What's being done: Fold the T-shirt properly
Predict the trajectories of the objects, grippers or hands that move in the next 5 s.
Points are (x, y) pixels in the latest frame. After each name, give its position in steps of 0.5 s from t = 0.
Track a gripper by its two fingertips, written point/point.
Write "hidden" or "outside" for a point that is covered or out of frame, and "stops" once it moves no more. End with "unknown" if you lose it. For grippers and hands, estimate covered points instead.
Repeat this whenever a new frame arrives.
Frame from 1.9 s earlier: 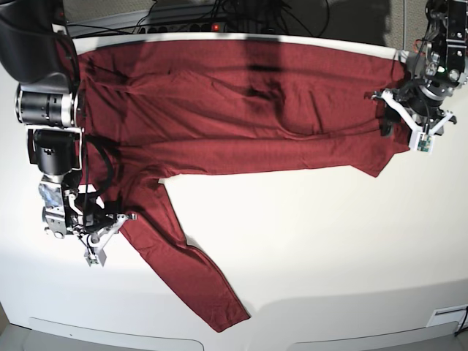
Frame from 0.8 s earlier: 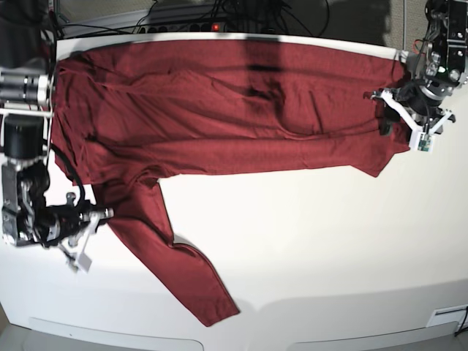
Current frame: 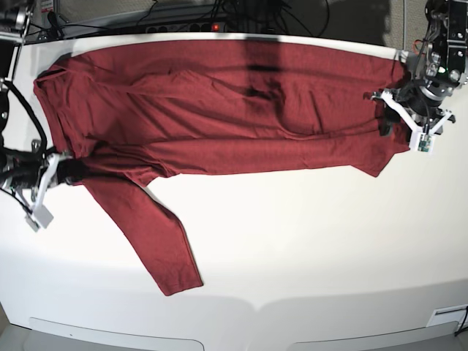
dark red long-sleeved T-shirt: (207, 120) (207, 118) (207, 118) (207, 118) (207, 118) (207, 118) (207, 118) (207, 118) (208, 117) (211, 114) (215, 110)
robot's left gripper: (402, 139)/(381, 133) (402, 140)/(381, 134) (402, 140)/(381, 134) (403, 146)/(382, 140) (403, 146)/(381, 140) (403, 146)/(381, 140) (403, 146)/(381, 140) (403, 146)/(381, 140) (413, 150)/(393, 146) (460, 137)/(441, 137) (467, 131)/(449, 132)
robot's right gripper: (82, 187)/(81, 188) (74, 163)/(73, 163) (93, 161)/(79, 168) (83, 200)/(68, 206) (120, 243)/(105, 247) (143, 252)/(126, 255) (141, 233)/(125, 235) (134, 227)/(133, 227) (152, 261)/(152, 261) (233, 254)/(233, 254) (309, 200)/(309, 200)

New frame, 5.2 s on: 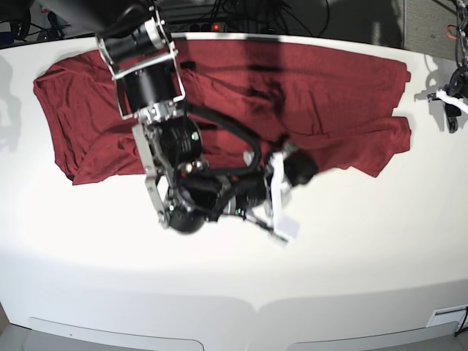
dark red long-sleeved T-shirt: (216, 109) (216, 109) (216, 109) (216, 109) (216, 109) (216, 109) (216, 109) (216, 109) (222, 107) (227, 105) (227, 105)
robot's left gripper: (467, 130)/(448, 131) (466, 130)/(448, 131) (465, 128)/(447, 129) (437, 135)/(419, 134) (370, 149)/(349, 140) (332, 165)/(308, 156) (320, 152)/(299, 143) (313, 154)/(312, 153) (363, 156)/(362, 156) (363, 156)/(357, 155) (368, 155)/(360, 153)
robot's right gripper: (317, 182)/(316, 183) (350, 141)/(350, 142) (378, 120)/(369, 140) (295, 186)/(283, 202) (187, 208)/(173, 221) (179, 200)/(165, 213) stops

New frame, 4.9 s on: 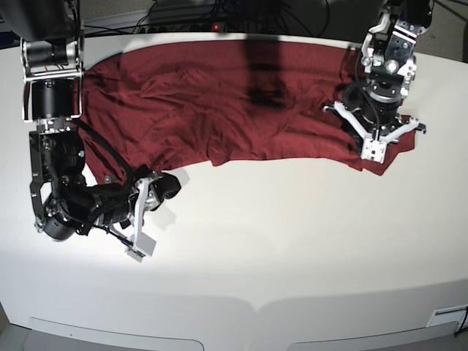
robot's left gripper: (367, 156)/(359, 154) (389, 159)/(381, 158) (389, 155)/(381, 154) (388, 154)/(373, 151) (373, 145)/(373, 145) (393, 145)/(393, 145) (401, 140)/(385, 139) (373, 138)/(372, 138) (411, 143)/(410, 143) (410, 116)/(409, 116) (415, 126)/(403, 127)
robot's right gripper: (179, 200)/(166, 212) (179, 200)/(166, 212) (180, 200)/(166, 212) (180, 200)/(166, 213) (180, 200)/(166, 213) (180, 200)/(166, 213) (180, 201)/(166, 213) (180, 201)/(166, 213) (183, 201)/(170, 213) (179, 200)/(165, 213) (159, 174)/(145, 186)

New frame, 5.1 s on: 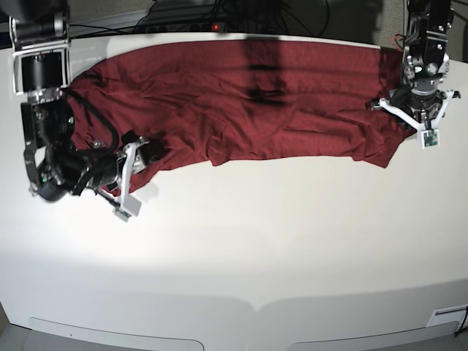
dark red long-sleeved T-shirt: (229, 104) (229, 104) (227, 106) (224, 108) (221, 110) (212, 112) (204, 113) (202, 113) (201, 113) (233, 117) (248, 121)
robot's left gripper: (415, 127)/(403, 129) (416, 128)/(403, 130) (430, 131)/(417, 132) (426, 133)/(421, 134) (421, 133)/(421, 133) (401, 124)/(400, 124) (377, 123)/(364, 121) (349, 118)/(339, 115) (345, 119)/(343, 119) (395, 133)/(393, 133) (412, 143)/(411, 144)
robot's right gripper: (165, 166)/(151, 177) (154, 147)/(140, 158) (120, 148)/(105, 155) (119, 166)/(119, 166) (135, 143)/(135, 143) (101, 140)/(101, 140) (99, 138)/(99, 138) (99, 137)/(99, 137) (101, 139)/(101, 139) (79, 179)/(78, 179) (79, 179)/(78, 179)

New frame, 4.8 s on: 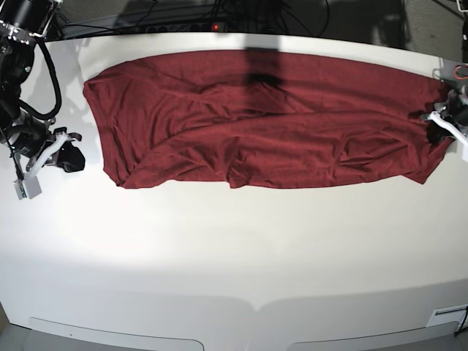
dark red long-sleeved T-shirt: (260, 121) (233, 121) (223, 120) (215, 119) stops
robot's left gripper: (432, 140)/(430, 140) (327, 140)/(326, 140) (240, 149)/(238, 148) (218, 152)/(202, 144) (286, 160)/(267, 153) (285, 140)/(267, 135) (257, 120)/(240, 113) (190, 73)/(176, 60) (193, 102)/(178, 86) (257, 136)/(238, 129) (235, 130)/(215, 120)

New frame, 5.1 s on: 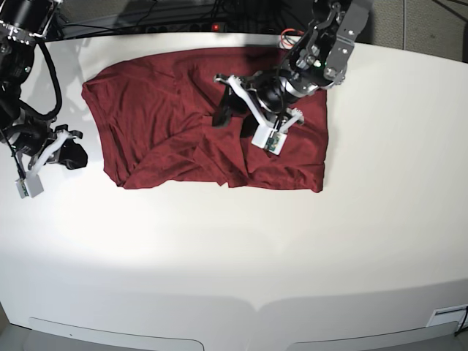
robot's left gripper: (233, 133)/(212, 123) (201, 158)/(180, 151) (187, 189)/(167, 177) (263, 171)/(243, 163) (252, 146)/(232, 138) (214, 165)/(193, 156) (215, 186)/(194, 174) (230, 153)/(211, 137) (225, 144)/(222, 142) (222, 145)/(222, 144) (209, 164)/(208, 164)

